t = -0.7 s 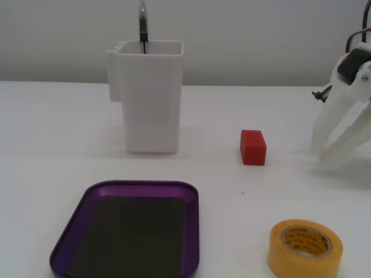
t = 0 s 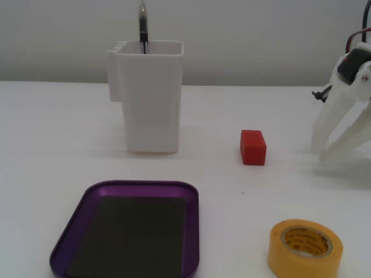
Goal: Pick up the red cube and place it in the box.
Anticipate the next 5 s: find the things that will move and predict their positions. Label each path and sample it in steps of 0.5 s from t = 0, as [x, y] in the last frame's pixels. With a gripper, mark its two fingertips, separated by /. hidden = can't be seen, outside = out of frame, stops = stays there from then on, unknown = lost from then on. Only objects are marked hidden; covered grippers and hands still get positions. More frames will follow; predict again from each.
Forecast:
red block: [253, 148] [253, 148] [253, 148] [253, 148] [253, 148] [256, 148] [268, 145] [270, 77] [196, 142] [150, 196] [156, 225]
gripper: [322, 157]/[322, 157] [316, 143]/[316, 143] [307, 113]/[297, 108] [265, 136]/[237, 135] [259, 146]/[232, 145] [257, 149]/[242, 148] [265, 144]/[258, 144] [262, 82]/[255, 79] [182, 159]/[173, 158] [144, 204]/[133, 204] [176, 213]/[147, 216]

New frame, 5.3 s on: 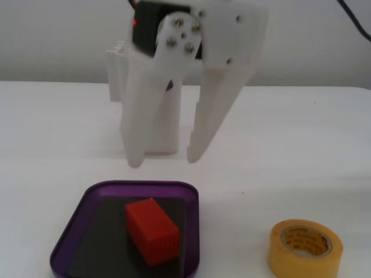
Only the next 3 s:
gripper: [175, 164]/[142, 164] [235, 83]/[205, 78] [309, 62]/[285, 50] [340, 130]/[320, 118] [342, 175]/[321, 167] [339, 174]/[332, 171] [341, 174]/[341, 174]

